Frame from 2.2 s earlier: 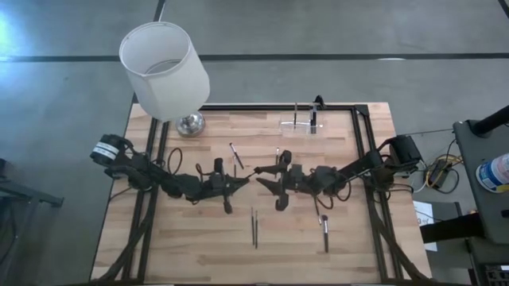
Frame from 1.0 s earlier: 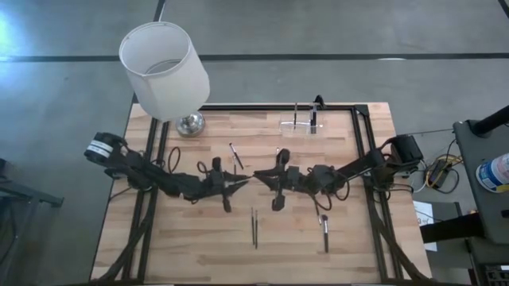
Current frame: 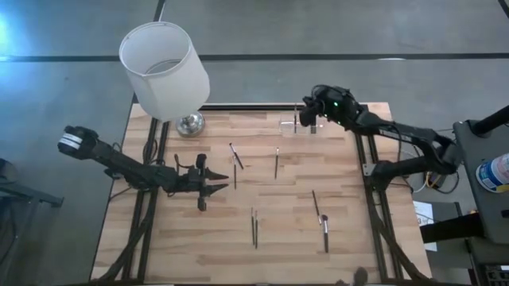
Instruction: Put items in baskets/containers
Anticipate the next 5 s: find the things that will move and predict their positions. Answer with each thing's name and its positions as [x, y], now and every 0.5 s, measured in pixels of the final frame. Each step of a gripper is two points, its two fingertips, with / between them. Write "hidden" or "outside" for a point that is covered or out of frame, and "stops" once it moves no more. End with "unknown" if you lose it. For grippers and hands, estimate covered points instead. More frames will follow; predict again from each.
thick black makeup brush: [325, 234] [325, 234] [325, 234] [325, 234] [325, 234] [325, 234] hidden hidden hidden [317, 210] [298, 189]
robot's right gripper: [303, 99]/[303, 99] [299, 102]/[299, 102] [298, 104]/[298, 104] [296, 105]/[300, 103] [297, 123]/[297, 123] [311, 179]/[311, 179] [322, 224]/[325, 222] [323, 229]/[329, 225] [327, 227]/[330, 225] [321, 215]/[322, 214] [306, 174]/[307, 173]

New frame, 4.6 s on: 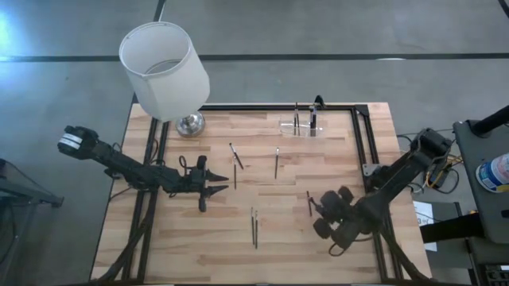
thick black makeup brush: [317, 210] [294, 184] [293, 136] [297, 119] stops
robot's left gripper: [228, 179]/[228, 185] [228, 179]/[228, 185] [228, 179]/[228, 185] [228, 179]/[228, 185] [228, 179]/[228, 185] [228, 179]/[228, 185] [228, 178]/[228, 184] [234, 177]/[234, 179] [231, 167]/[232, 167] [231, 164]/[234, 166] [233, 162]/[236, 164]
robot's right gripper: [316, 208]/[317, 207] [301, 170]/[302, 169] [290, 129]/[291, 127] [296, 110]/[298, 110] [298, 112]/[300, 112] [297, 114]/[302, 113] [301, 128]/[302, 128] [302, 163]/[302, 163] [301, 169]/[301, 169] stops

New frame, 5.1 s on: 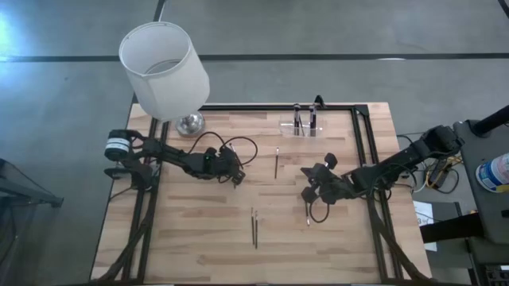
slim silver-tipped makeup brush: [235, 172] hidden hidden [217, 176] [216, 176] [215, 178] [215, 178] [215, 178] [227, 175] [257, 178] [257, 178]
robot's left gripper: [233, 161]/[236, 164] [233, 163]/[236, 165] [226, 166]/[226, 166] [225, 173]/[225, 173] [227, 171]/[228, 173] [227, 171]/[228, 174] [227, 171]/[229, 174] [228, 174]/[228, 174] [239, 171]/[239, 172] [253, 155]/[253, 155] [261, 168]/[262, 170]

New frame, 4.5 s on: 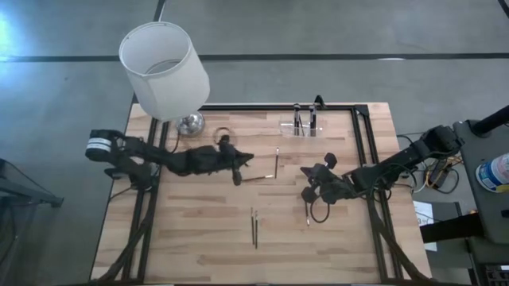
robot's left gripper: [253, 155]/[253, 155] [261, 168]/[262, 170] [268, 173]/[269, 177] [268, 174]/[269, 177] [264, 176]/[264, 178] [260, 175]/[260, 175] [260, 175]/[260, 175] [259, 173]/[259, 173] [254, 176]/[254, 179] stops
robot's right gripper: [301, 169]/[301, 169] [300, 170]/[300, 170] [300, 170]/[300, 170] [300, 170]/[300, 170] [300, 170]/[300, 170] [300, 170]/[300, 170] [300, 170]/[300, 170] [300, 171]/[300, 171] [300, 171]/[300, 171] [300, 171]/[300, 171] [280, 181]/[280, 180]

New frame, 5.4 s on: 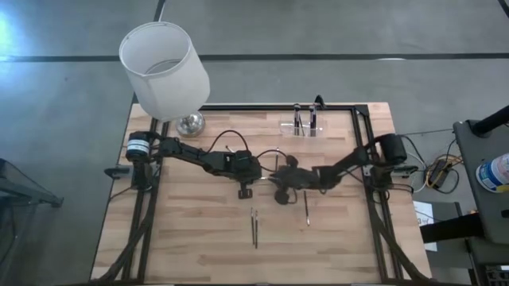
robot's right gripper: [268, 179]/[269, 176] [265, 181]/[266, 176] [265, 183]/[266, 178] [266, 182]/[266, 182] [265, 187]/[265, 187] stops

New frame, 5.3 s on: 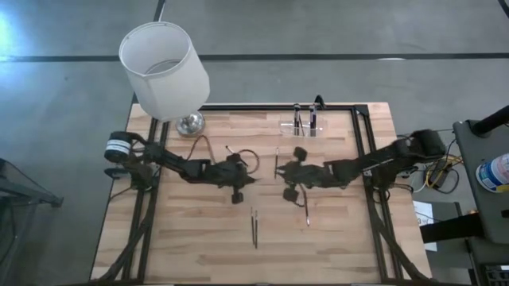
slim silver-tipped makeup brush: [243, 182] [243, 172] [247, 173] [247, 174] [266, 155] [286, 136] [300, 128] [312, 122] [317, 120] stops
robot's left gripper: [254, 180]/[254, 180] [251, 168]/[251, 169] [255, 170]/[255, 170] [255, 171]/[255, 171] [254, 166]/[254, 170] [237, 160]/[238, 165] [226, 161]/[226, 164] [227, 162]/[228, 165] stops
robot's right gripper: [275, 172]/[276, 169] [279, 174]/[279, 171] [260, 176]/[261, 167] [257, 168]/[258, 162] [258, 166]/[258, 165] [279, 138]/[279, 138] [318, 101]/[318, 101] [315, 111]/[316, 111] [314, 111]/[320, 109] [300, 133]/[300, 133] [283, 150]/[283, 149]

